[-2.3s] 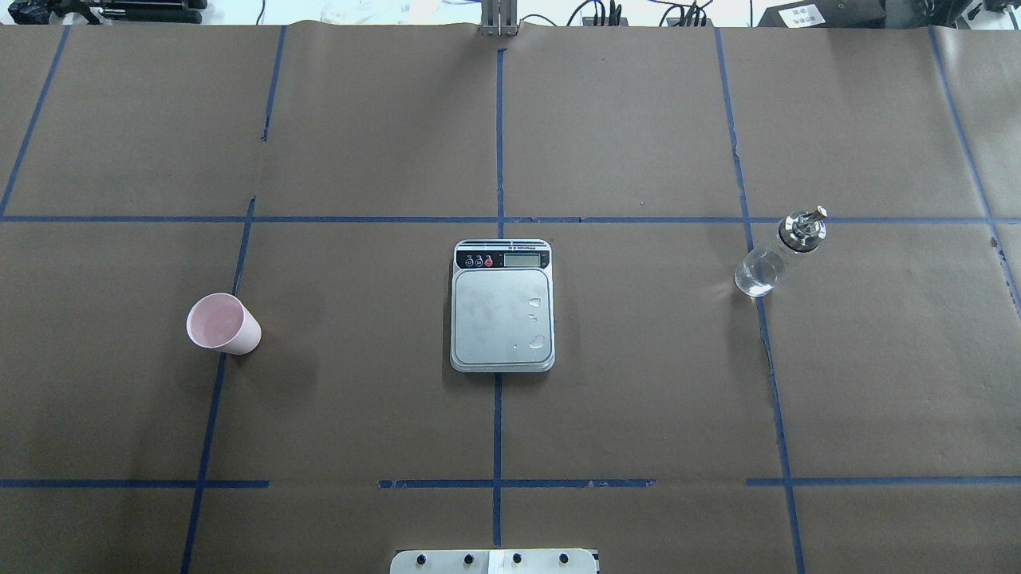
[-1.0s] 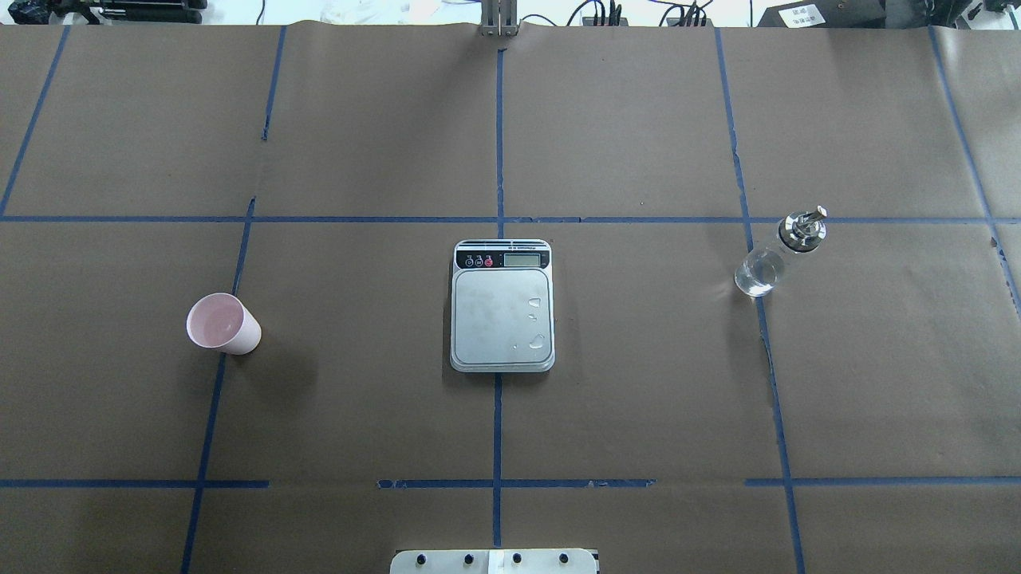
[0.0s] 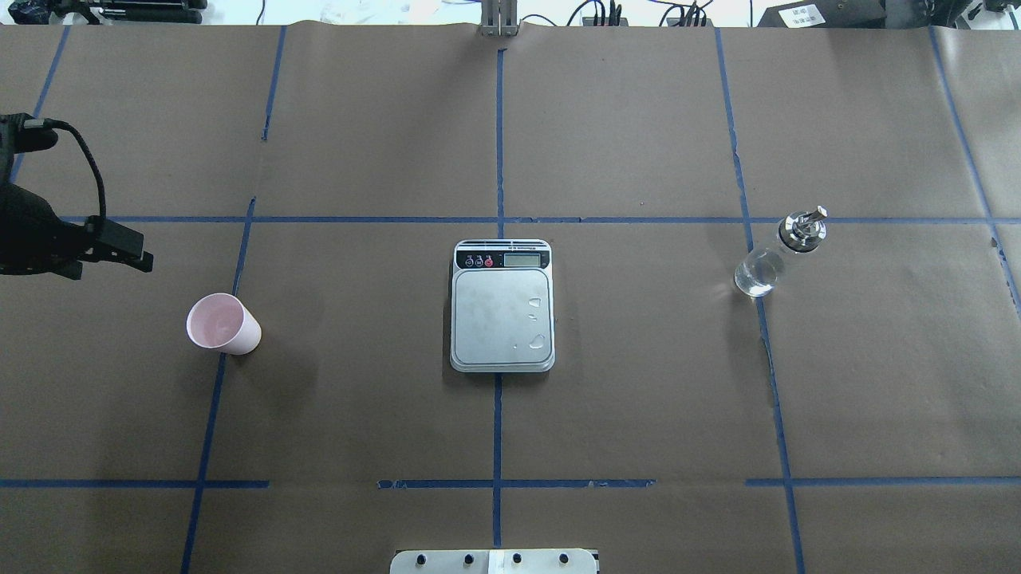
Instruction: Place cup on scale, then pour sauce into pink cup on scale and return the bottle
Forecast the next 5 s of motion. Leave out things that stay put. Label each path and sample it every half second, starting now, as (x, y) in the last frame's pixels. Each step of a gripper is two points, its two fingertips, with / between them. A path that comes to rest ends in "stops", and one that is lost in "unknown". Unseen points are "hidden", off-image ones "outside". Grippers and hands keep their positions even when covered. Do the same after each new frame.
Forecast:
pink cup: (223, 324) (223, 324) (223, 324) (226, 325) (246, 319) (324, 273) (422, 268) (493, 285) (507, 302) stops
robot's left gripper: (100, 282)/(166, 273) (143, 317)/(204, 306) (159, 336)/(217, 328) (184, 336)/(214, 332) (212, 333)/(214, 333) (302, 277)/(304, 276) (423, 283)/(425, 283) (468, 292)/(470, 291) (480, 314)/(482, 313) (471, 319)/(495, 310) (444, 297)/(508, 269)
robot's right gripper: outside outside outside outside outside outside outside (976, 215)/outside (954, 242)/outside (944, 253)/(1018, 262) (904, 263)/(972, 268)

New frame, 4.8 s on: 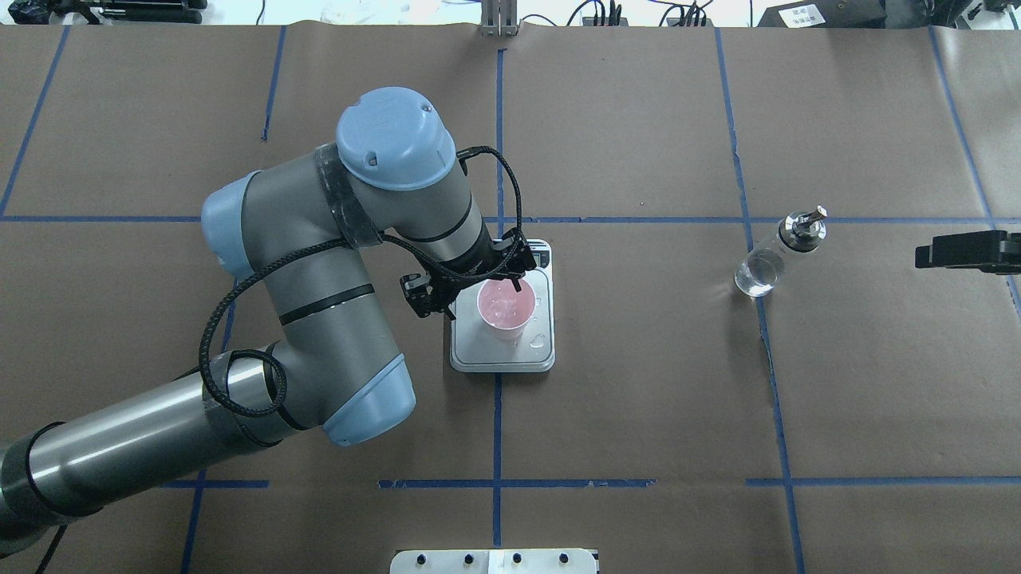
clear glass bottle with metal spout: (779, 254) (779, 254) (779, 254) (779, 254) (779, 254) (779, 254) (779, 254) (778, 253) (777, 251) (758, 231) (740, 199)
robot's left gripper: (455, 311)/(509, 288) (407, 284)/(475, 257) (319, 259)/(393, 240) (216, 224)/(295, 218) (141, 189)/(222, 191) (122, 183)/(204, 186) (121, 183)/(203, 186) (119, 184)/(201, 186) (119, 184)/(202, 186) (116, 184)/(199, 186) (88, 171)/(175, 174)
robot's right gripper: (919, 258)/(992, 266) (871, 272)/(933, 275) (800, 303)/(863, 301) (778, 304)/(837, 299) (760, 296)/(817, 291) (743, 289)/(801, 282) (747, 272)/(806, 263) (742, 258)/(801, 250) (737, 247)/(795, 240) (728, 218)/(769, 214) (707, 186)/(752, 180)

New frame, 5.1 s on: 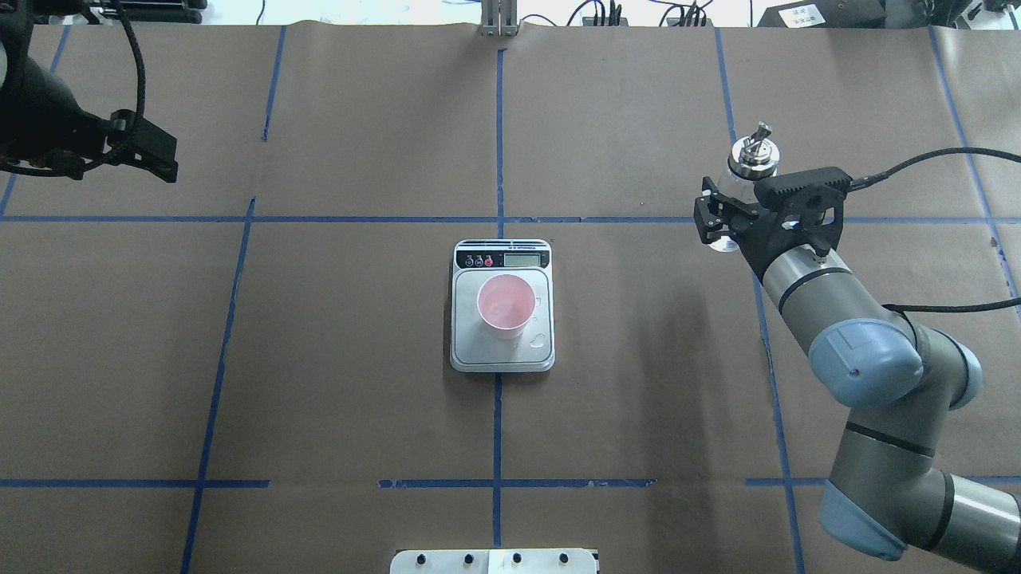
clear glass bottle with metal spout: (739, 196) (712, 174) (682, 174) (660, 187) (651, 196) (658, 205) (647, 234) (641, 247) stops
robot's left gripper: (83, 169)/(170, 173) (8, 147)/(97, 166) outside outside outside outside outside outside outside stops
robot's right gripper: (706, 182)/(751, 175) (688, 152)/(739, 138) (662, 166)/(710, 138) (625, 189)/(667, 157) (630, 188)/(667, 155) (635, 196)/(667, 163) (626, 224)/(650, 196) (623, 236)/(638, 210) (629, 237)/(634, 211) stops

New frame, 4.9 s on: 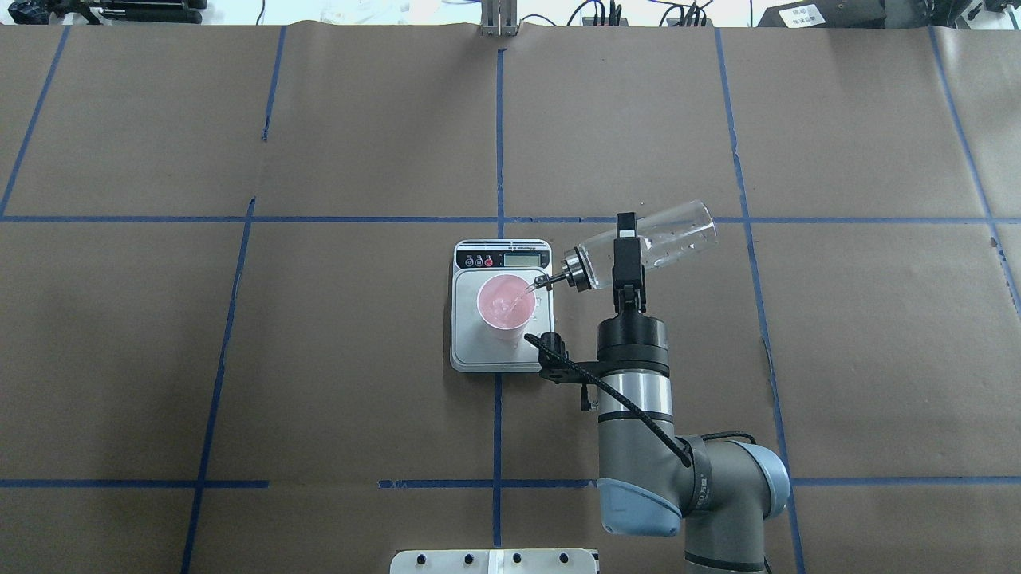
clear glass bottle with metal spout: (636, 247) (636, 248) (635, 249) (627, 248) (614, 252) (602, 252) (642, 234) (717, 215) (746, 210) (763, 222) (773, 231)
robot's right gripper: (626, 236)/(625, 211) (627, 235)/(626, 211) (623, 236)/(625, 211) (611, 233)/(626, 208) (592, 237)/(623, 213) (577, 228)/(623, 207) (598, 217)/(648, 200) (687, 200)/(735, 188) (718, 190)/(763, 188) (735, 202)/(778, 203) (746, 212)/(787, 214)

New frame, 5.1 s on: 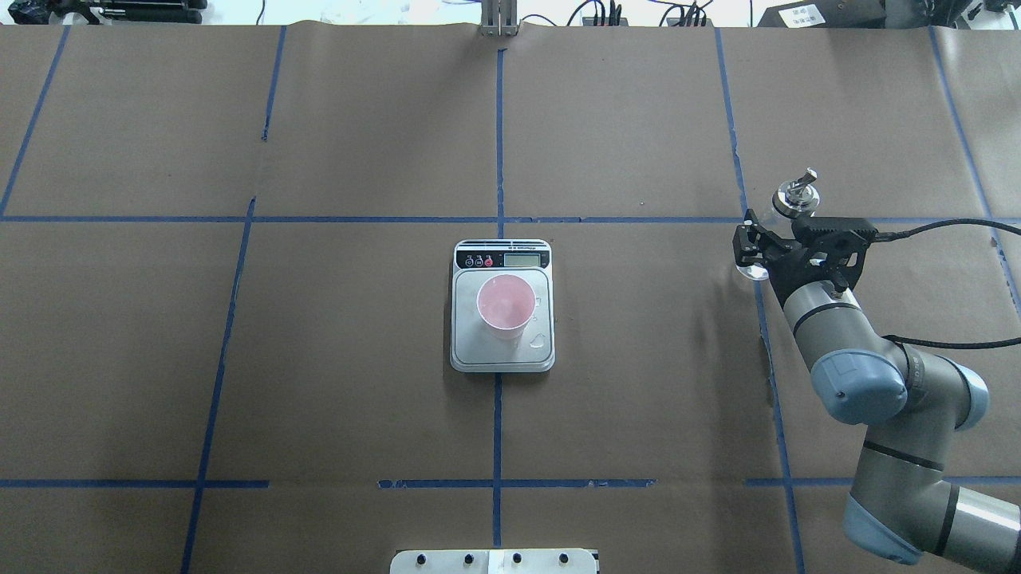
robot's right gripper: (747, 213)/(788, 214) (754, 217)/(796, 218) (751, 216)/(793, 217) (745, 221)/(787, 222) (738, 226)/(797, 228) (738, 240)/(798, 240) (750, 290)/(813, 286) (782, 298)/(855, 289) (815, 267)/(898, 255) (866, 213)/(950, 191) (956, 164)/outside

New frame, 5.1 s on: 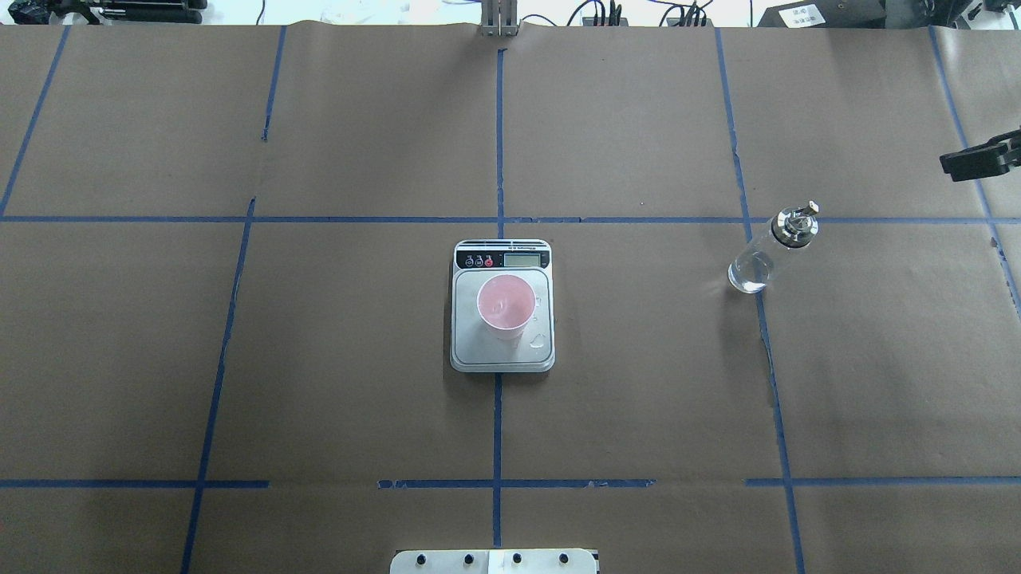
robot's right gripper: (968, 163)/outside outside outside outside outside outside outside outside stops

